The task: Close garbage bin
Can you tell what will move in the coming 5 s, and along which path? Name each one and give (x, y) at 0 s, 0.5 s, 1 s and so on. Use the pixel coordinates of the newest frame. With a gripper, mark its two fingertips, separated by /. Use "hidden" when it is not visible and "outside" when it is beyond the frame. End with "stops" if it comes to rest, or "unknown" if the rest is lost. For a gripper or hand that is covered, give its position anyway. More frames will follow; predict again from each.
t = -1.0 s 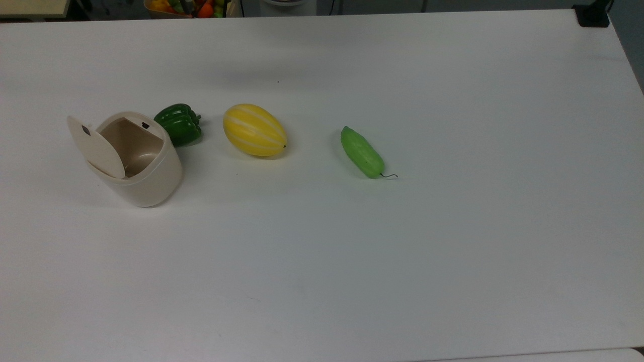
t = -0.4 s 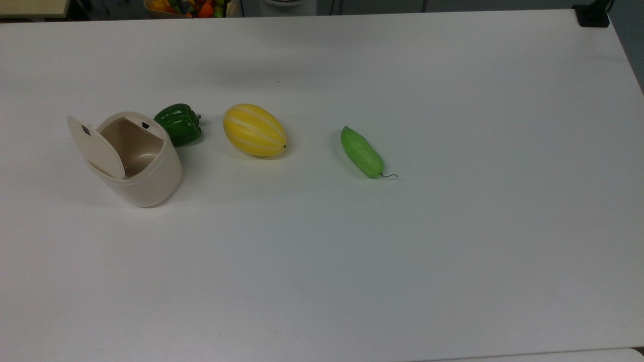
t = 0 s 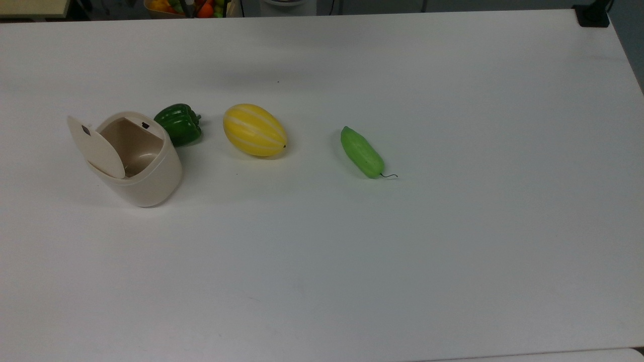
gripper: (137, 6)/(189, 16) (153, 25)/(191, 31) (157, 72)/(158, 72) (116, 91)/(116, 91) (87, 117)/(87, 118) (62, 120)/(62, 120) (64, 132)/(64, 132) (63, 137)/(64, 137) (94, 134)/(95, 134) (118, 134)/(118, 134) (130, 141)/(130, 141)

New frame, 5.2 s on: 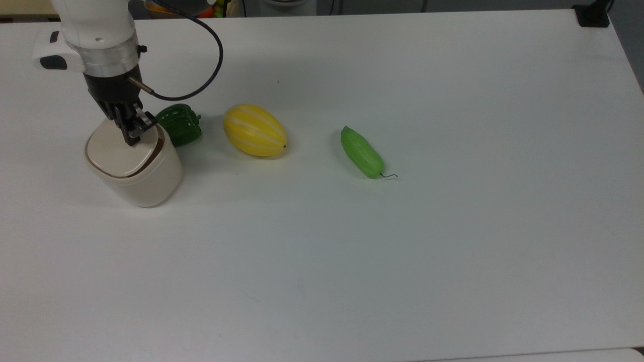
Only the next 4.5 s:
gripper: (134, 143)/(134, 143) (143, 148)/(143, 148) (144, 148)/(145, 148) (144, 148)/(145, 148) (142, 147)/(142, 147) (122, 133)/(125, 135) (137, 102)/(149, 110) (156, 35)/(193, 43) (178, 6)/(227, 12) outside

